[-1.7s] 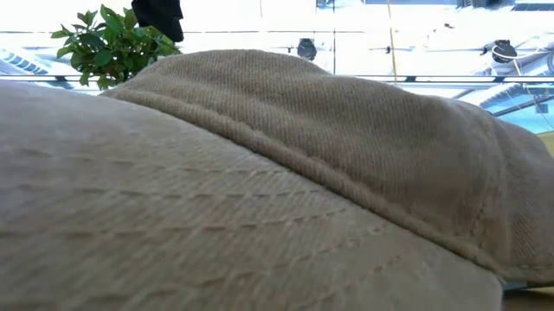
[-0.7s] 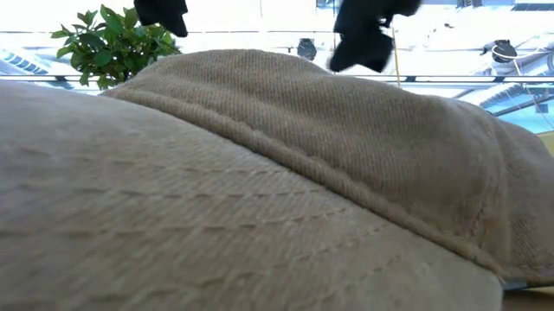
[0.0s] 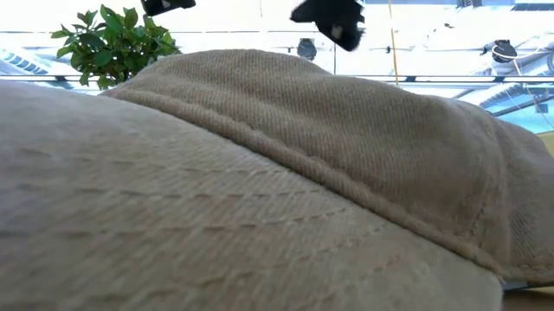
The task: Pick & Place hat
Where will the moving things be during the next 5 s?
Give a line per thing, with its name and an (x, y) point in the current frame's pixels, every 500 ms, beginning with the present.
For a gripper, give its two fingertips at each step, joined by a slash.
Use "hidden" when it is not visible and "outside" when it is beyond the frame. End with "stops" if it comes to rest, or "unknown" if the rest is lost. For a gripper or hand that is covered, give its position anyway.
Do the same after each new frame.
right gripper: (292, 16)/(298, 21) (326, 35)/(334, 40) (362, 61)/(373, 66) (399, 93)/(416, 96) (403, 66)/(424, 70) (398, 24)/(424, 31) (362, 24)/(383, 28) (285, 16)/(293, 19) outside outside outside

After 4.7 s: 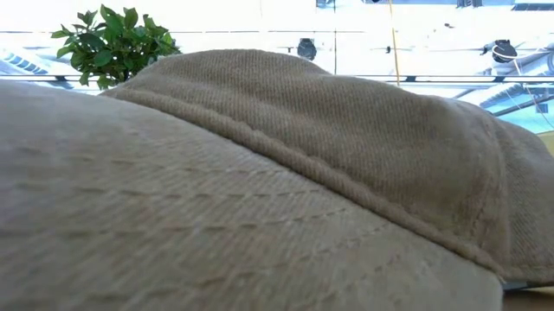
tan baseball cap: (260, 186) (260, 186) (260, 186) (260, 186) (260, 186) (260, 186) (260, 186) (256, 185) (231, 183) (226, 184) (245, 175)
left gripper: outside outside outside outside outside outside (54, 10)/(148, 58) (52, 57)/(136, 75) (47, 89)/(104, 89) (106, 104)/(138, 104) (192, 117)/(208, 117)

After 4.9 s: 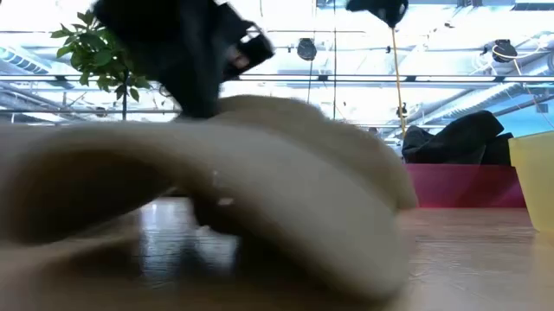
tan baseball cap: (238, 186) (274, 131) (309, 75) (339, 32) (342, 37) (339, 34) (331, 44) (328, 53) (360, 32) (430, 19) hidden

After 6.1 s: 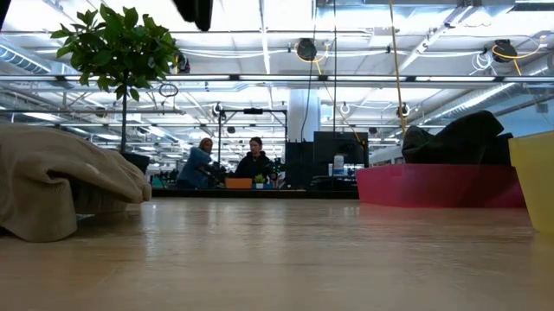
tan baseball cap: hidden hidden hidden hidden hidden hidden hidden hidden hidden (438, 3) (426, 10)
yellow plastic bin: (537, 180) (536, 180) (532, 181) (526, 181) (527, 181) (519, 182) (513, 182) stops
left gripper: (189, 20)/(204, 29) (158, 93)/(174, 94) (161, 103)/(177, 101) (147, 102)/(164, 99) (146, 103)/(162, 100) (147, 104)/(163, 101) (151, 106)/(166, 103) (156, 107)/(169, 104) (161, 108)/(173, 106) (165, 109)/(177, 107) outside

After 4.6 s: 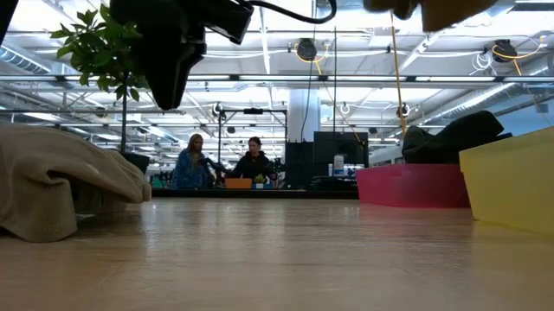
tan baseball cap: (433, 6) (424, 11) (413, 12) (395, 9) (385, 8) (392, 10) (410, 9) hidden hidden hidden hidden
left gripper: (164, 109)/(175, 107) outside outside (145, 9)/(172, 9) (146, 13)/(173, 13) (147, 14)/(175, 14) (145, 11)/(174, 13) outside outside outside (141, 8)/(156, 1)

